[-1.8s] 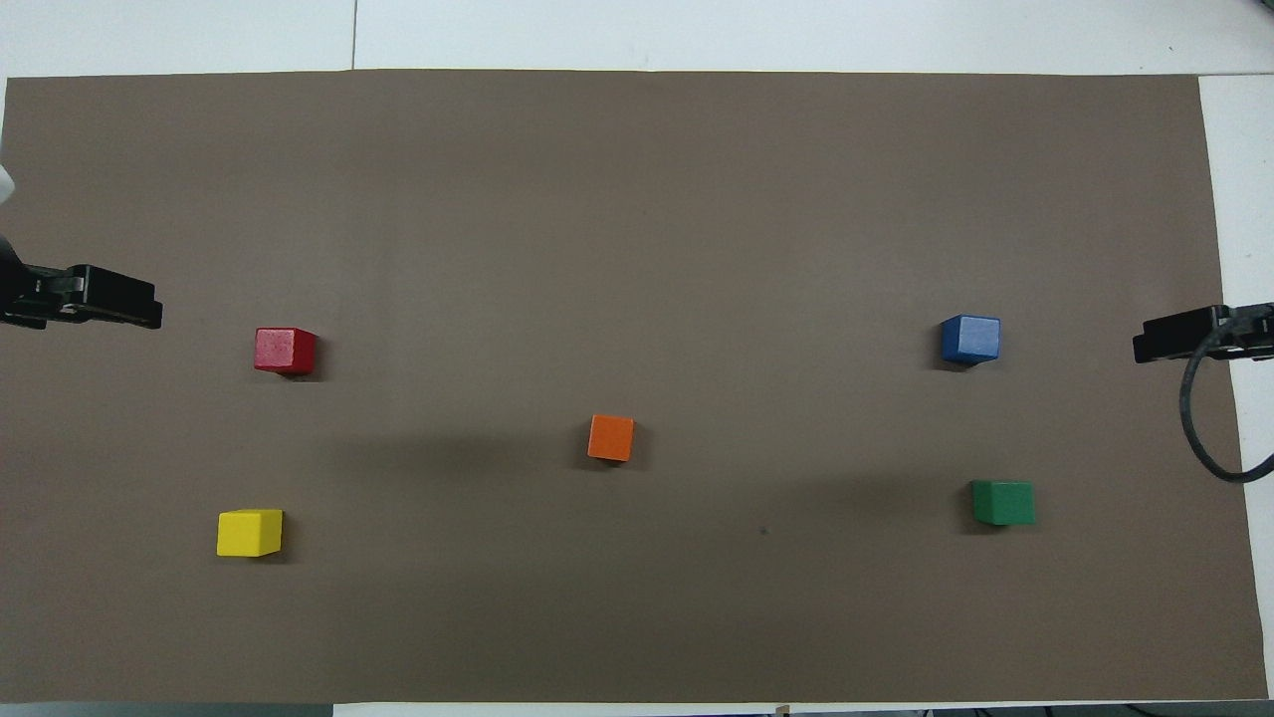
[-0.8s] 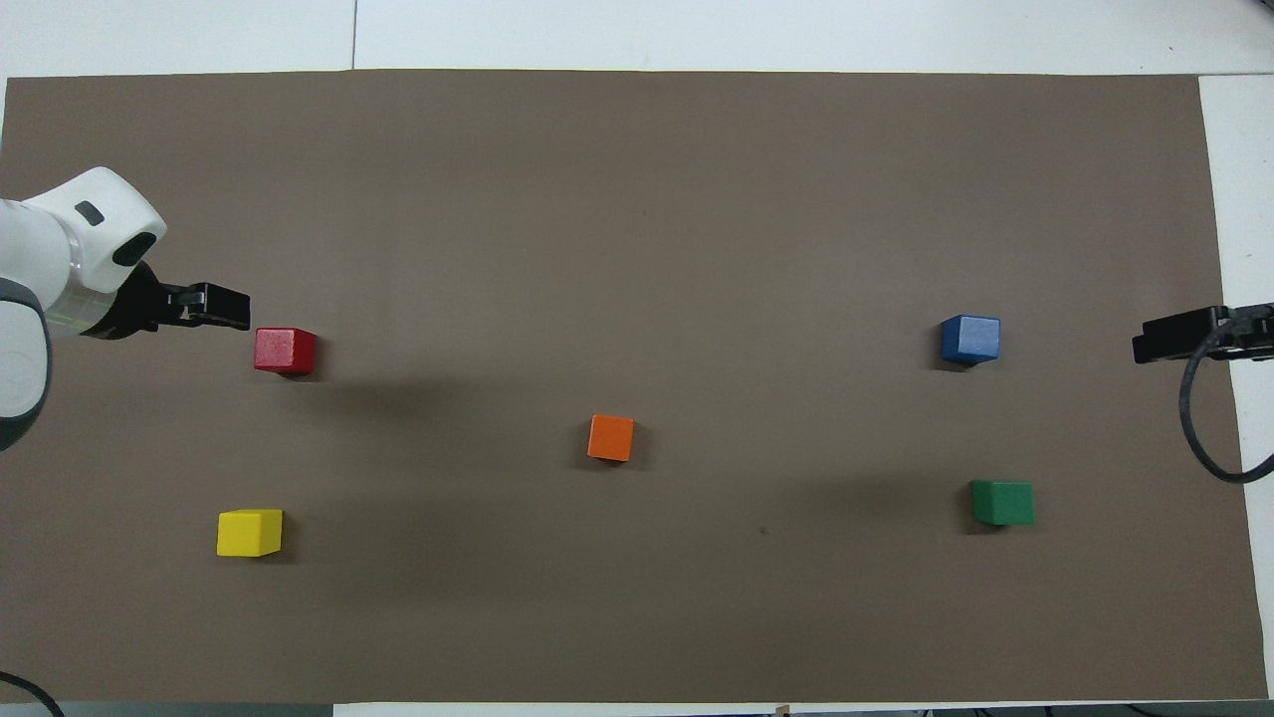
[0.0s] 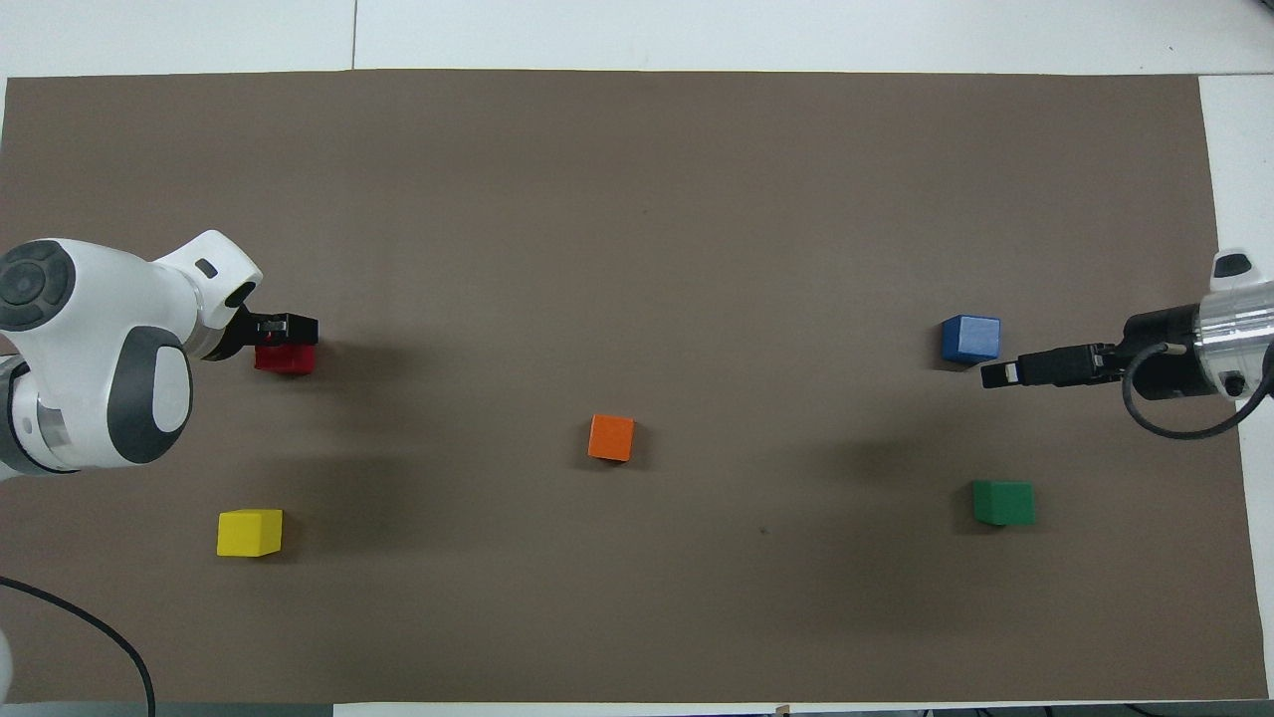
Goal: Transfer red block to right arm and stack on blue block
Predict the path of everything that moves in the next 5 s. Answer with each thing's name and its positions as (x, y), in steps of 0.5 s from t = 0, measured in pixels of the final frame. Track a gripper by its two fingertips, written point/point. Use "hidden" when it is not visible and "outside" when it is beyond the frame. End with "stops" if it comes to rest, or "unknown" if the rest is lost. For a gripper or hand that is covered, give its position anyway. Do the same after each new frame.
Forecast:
red block: (285, 351) (286, 353) (303, 356) (405, 374) (539, 369) (661, 376) (661, 370) (661, 365) (663, 356) (683, 346) (735, 347)
robot's left gripper: (309, 335)/(238, 337) (296, 340)/(256, 345) (332, 331)/(290, 361) (464, 355)/(439, 411) (587, 327)/(582, 389) (659, 344)/(665, 408) (655, 336)/(667, 396) (654, 331)/(668, 392) (650, 327)/(664, 392) (500, 249)/(523, 350) (312, 235)/(304, 330)
robot's right gripper: (1013, 372)/(975, 373) (927, 370)/(921, 369) (821, 375)/(845, 371) (746, 368)/(801, 359) (700, 372)/(777, 358) (661, 385)/(738, 366) (640, 378)/(721, 360) (640, 370)/(690, 358) (641, 367)/(687, 355) (652, 345)/(691, 333) (741, 347)/(756, 338)

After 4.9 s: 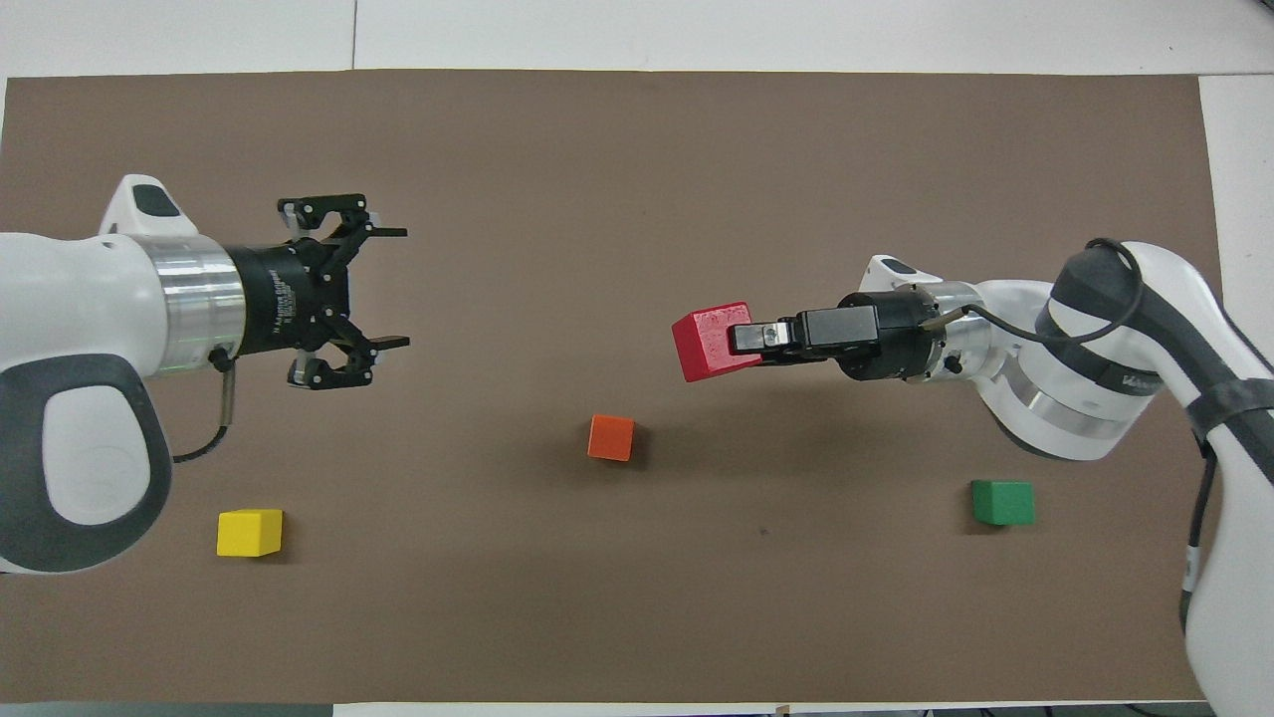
red block: (717, 341) (853, 385) (976, 365) (1031, 330) (1012, 313) (1006, 314) (1002, 318) stops
robot's left gripper: (334, 231)/(332, 328) (195, 267)/(144, 345) (174, 298)/(79, 337) (163, 301)/(58, 332) (170, 344)/(64, 369) (173, 335)/(68, 359) (180, 313)/(76, 337) stops
robot's right gripper: (725, 346)/(744, 336) (854, 384)/(844, 388) (997, 370)/(958, 381) (1058, 332)/(1005, 336) (1023, 305)/(975, 309) (1030, 307)/(984, 309) (1018, 315)/(973, 318) (1010, 318)/(966, 320) (1023, 321)/(956, 322) (1058, 319)/(979, 319) (1134, 307)/(1041, 313)

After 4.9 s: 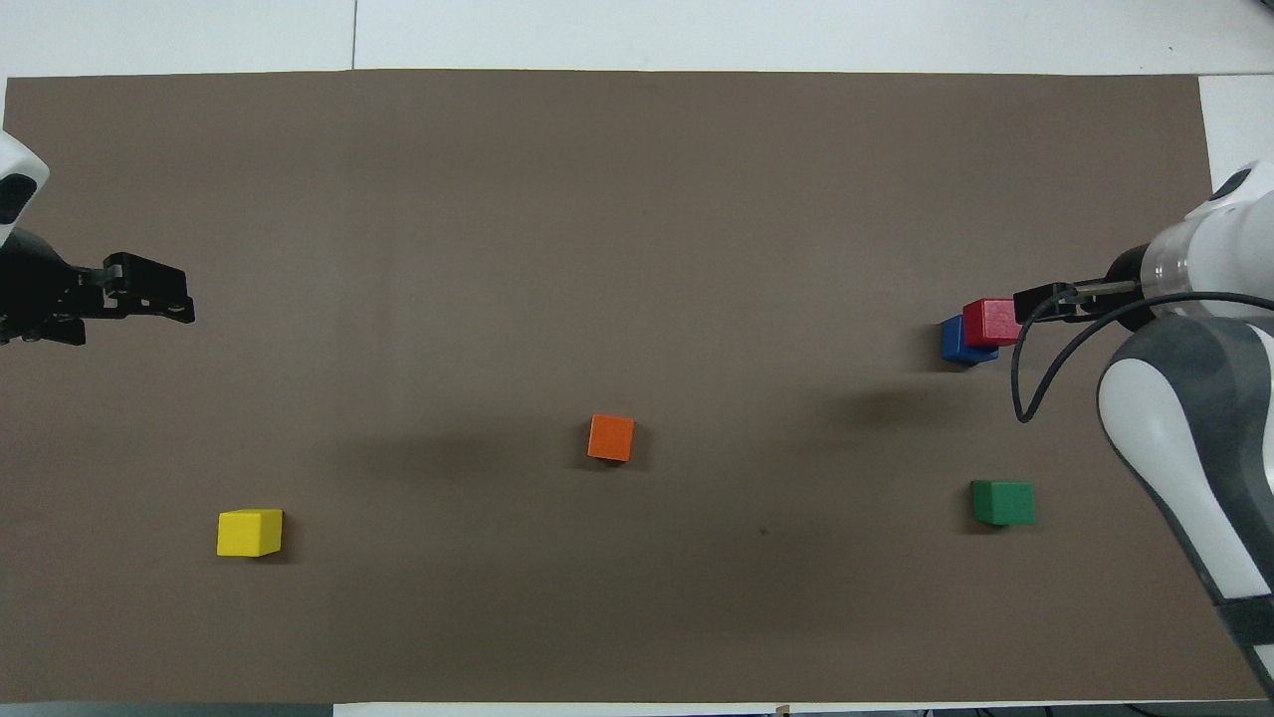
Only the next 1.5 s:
robot's right gripper: (1113, 305)/(1024, 310) (1191, 320)/(1089, 334) (1262, 313)/(1153, 327) (1260, 305)/(1151, 319)

